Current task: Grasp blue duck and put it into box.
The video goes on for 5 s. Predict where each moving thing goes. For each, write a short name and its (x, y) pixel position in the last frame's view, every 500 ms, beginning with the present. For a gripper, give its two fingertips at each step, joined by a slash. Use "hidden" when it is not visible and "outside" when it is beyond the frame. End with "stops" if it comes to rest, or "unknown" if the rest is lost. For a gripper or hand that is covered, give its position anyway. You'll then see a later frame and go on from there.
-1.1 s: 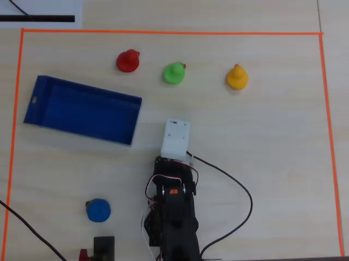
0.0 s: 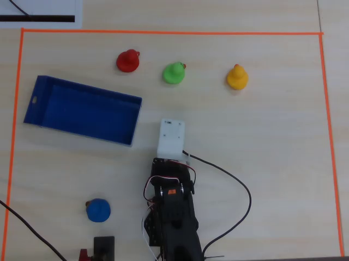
gripper: (167, 161)/(166, 161) (160, 165)/(145, 164) (124, 169)/(98, 176) (94, 199)/(71, 217) (95, 200)/(74, 217) (106, 201)/(86, 217) (110, 203)/(89, 217) (108, 204)/(94, 213) (102, 170)/(95, 172) (100, 123)/(95, 121) (116, 105)/(89, 96)

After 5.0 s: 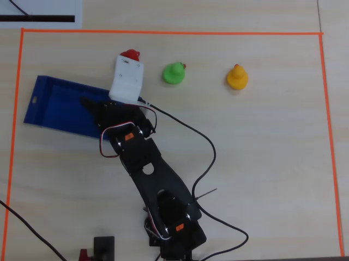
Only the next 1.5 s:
gripper: (116, 105)/(89, 96) (154, 120)/(154, 120) (162, 153)/(162, 153) (170, 161)/(168, 161)

